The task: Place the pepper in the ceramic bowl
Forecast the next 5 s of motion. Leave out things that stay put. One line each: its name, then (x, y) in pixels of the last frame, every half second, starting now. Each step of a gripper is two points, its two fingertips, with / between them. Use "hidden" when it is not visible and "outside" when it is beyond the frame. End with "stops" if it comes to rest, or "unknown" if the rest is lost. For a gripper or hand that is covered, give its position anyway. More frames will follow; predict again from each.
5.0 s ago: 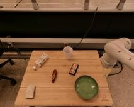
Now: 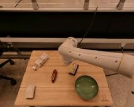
robot's right gripper: (69, 72)/(62, 60) (67, 72)/(59, 61) (65, 73)/(57, 62) (64, 74)/(54, 63) (63, 74)/(53, 65) (62, 75)/(51, 66) (61, 75)/(49, 67) (60, 75)/(48, 68) (60, 75)/(48, 69) (60, 76)/(48, 70) (59, 77)/(47, 72)

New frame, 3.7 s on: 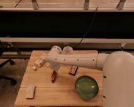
dark red pepper: (54, 76) (54, 76) (54, 76) (55, 76) (57, 77) (60, 77) (62, 77) (65, 77) (67, 77) (69, 77) (72, 77)
robot's right gripper: (60, 75)/(48, 69) (60, 75)/(48, 69) (60, 76)/(48, 71) (59, 77)/(47, 72) (59, 77)/(47, 74) (57, 78)/(51, 76) (54, 77)/(53, 77) (56, 74)/(55, 74) (60, 71)/(59, 71) (65, 72)/(64, 71) (71, 73)/(70, 72)

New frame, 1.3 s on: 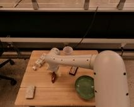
dark red pepper: (54, 76) (56, 77) (59, 77) (61, 77) (64, 77) (66, 77) (69, 77) (71, 77) (73, 77) (76, 77) (78, 77)
robot's right gripper: (59, 77)/(47, 72) (59, 77)/(47, 73) (58, 78)/(49, 75) (54, 77)/(53, 77) (55, 76)/(54, 75) (58, 72)/(57, 71) (65, 72)/(64, 72) (69, 73)/(68, 72) (74, 74)/(73, 73) (77, 75)/(76, 75) (78, 77)/(78, 77)

